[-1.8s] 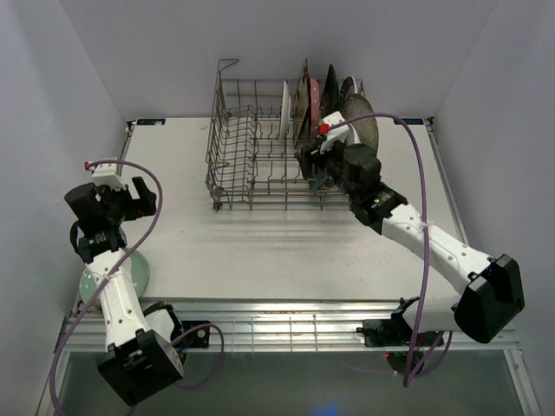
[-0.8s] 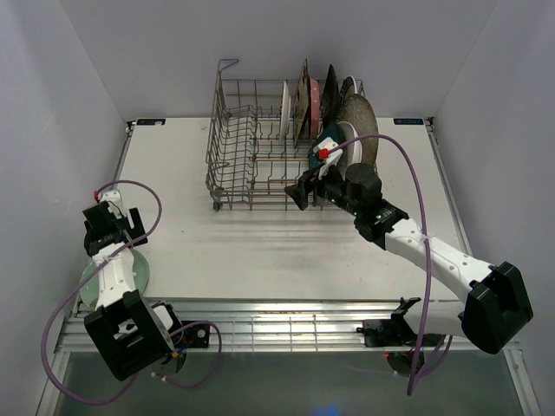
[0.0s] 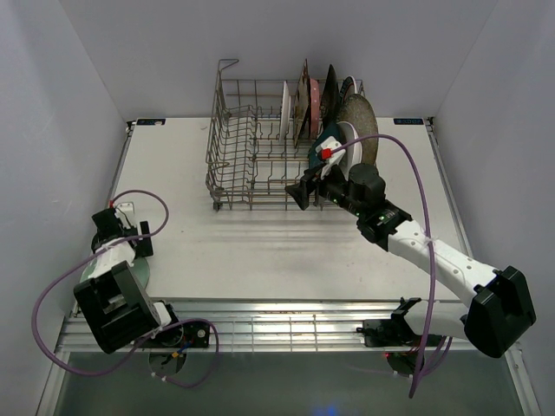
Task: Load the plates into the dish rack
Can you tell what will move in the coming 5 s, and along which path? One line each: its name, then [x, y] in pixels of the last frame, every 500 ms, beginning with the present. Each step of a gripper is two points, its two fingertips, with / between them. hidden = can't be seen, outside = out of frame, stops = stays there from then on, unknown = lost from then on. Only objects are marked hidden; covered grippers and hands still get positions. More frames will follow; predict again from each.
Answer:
light green plate with flower print: [114, 277] [115, 267] [120, 250] [145, 220] [158, 211] stops
robot's left gripper: [116, 256]/[145, 252] [120, 246]/[143, 244] [134, 232]/[154, 233] [168, 207]/[186, 211] [173, 204]/[198, 209] [128, 201]/[153, 196] [127, 226]/[144, 215] [121, 229]/[139, 216] [126, 230]/[140, 216] [132, 228]/[140, 219] [137, 227]/[139, 225]
robot's right gripper: [285, 187]/[303, 172] [286, 185]/[304, 170] [286, 185]/[305, 170] [287, 184]/[306, 168] [288, 184]/[307, 168] [284, 187]/[302, 170] [283, 187]/[301, 168] [289, 196]/[307, 177] [289, 201]/[306, 182] [292, 201]/[309, 182] [296, 205]/[313, 186]

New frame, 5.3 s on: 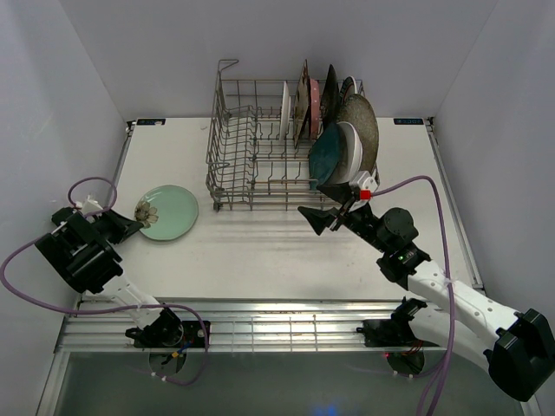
light green plate with flower print: [166, 212] [162, 214] [164, 215] [159, 200] [155, 184] [160, 178] [189, 176] [198, 172] [201, 175] [204, 174] [199, 170]
robot's left gripper: [140, 225]/[141, 224] [132, 213]/[134, 212] [136, 211]/[138, 211] [125, 191]/[126, 190] [119, 173]/[121, 172] [124, 163]/[126, 162] [155, 154]/[156, 154] [166, 148]/[167, 148] [170, 150]/[171, 150] [172, 151]/[173, 151] [167, 148]/[176, 149]
robot's right gripper: [298, 206]/[315, 186] [296, 208]/[312, 188] [282, 216]/[293, 195] [268, 217]/[275, 197] [262, 216]/[267, 196] [257, 214]/[261, 194] [243, 198]/[245, 181] [235, 189]/[238, 174] [233, 181]/[234, 178] [235, 176]/[235, 176] [231, 167]/[232, 166]

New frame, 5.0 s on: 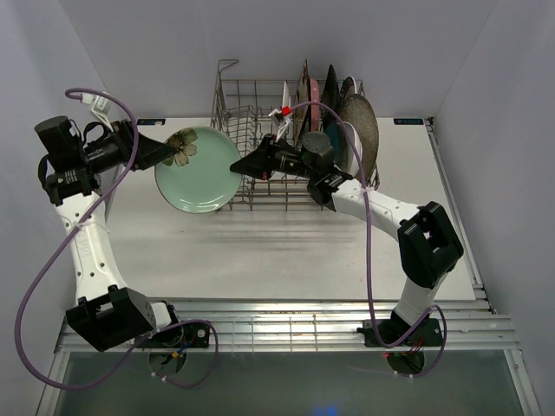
light green plate with flower print: [199, 170] [200, 135] [235, 120] [274, 117] [305, 117] [318, 127] hidden hidden [307, 153] stops
robot's left gripper: [167, 147]/[176, 148] [156, 128]/[170, 130] [139, 129]/[165, 134] [143, 166]/[170, 167] [139, 177]/[167, 176] [138, 175]/[166, 174] [139, 176]/[167, 176] [140, 177]/[168, 177] stops
robot's right gripper: [231, 165]/[231, 165] [234, 133]/[235, 132] [268, 121]/[269, 121] [303, 116]/[304, 116] [333, 118]/[334, 118] [335, 127]/[336, 127] [333, 132]/[334, 131] [324, 142]/[325, 142] [321, 145]/[321, 145] stops

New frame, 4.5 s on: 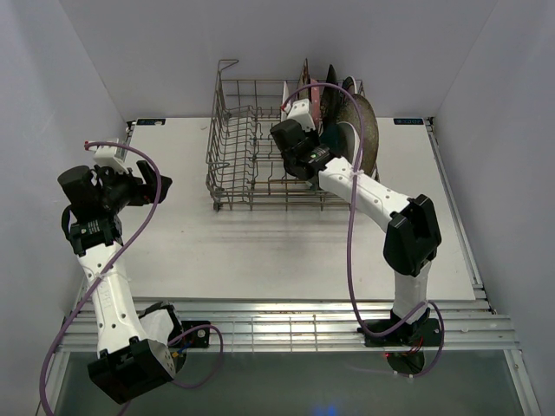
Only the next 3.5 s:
robot's left gripper: [142, 178]/[170, 179] [143, 179]/[171, 179] [144, 180]/[171, 181] [145, 181]/[171, 181] [145, 181]/[171, 181] [143, 181]/[170, 182] [140, 183]/[168, 184] [146, 192]/[174, 194]
robot's right gripper: [319, 145]/[320, 145] [317, 145]/[318, 145] [317, 145]/[319, 145] [319, 143]/[325, 142] [315, 145]/[330, 142] [311, 143]/[343, 139] [330, 161]/[362, 157] [351, 195]/[380, 192]

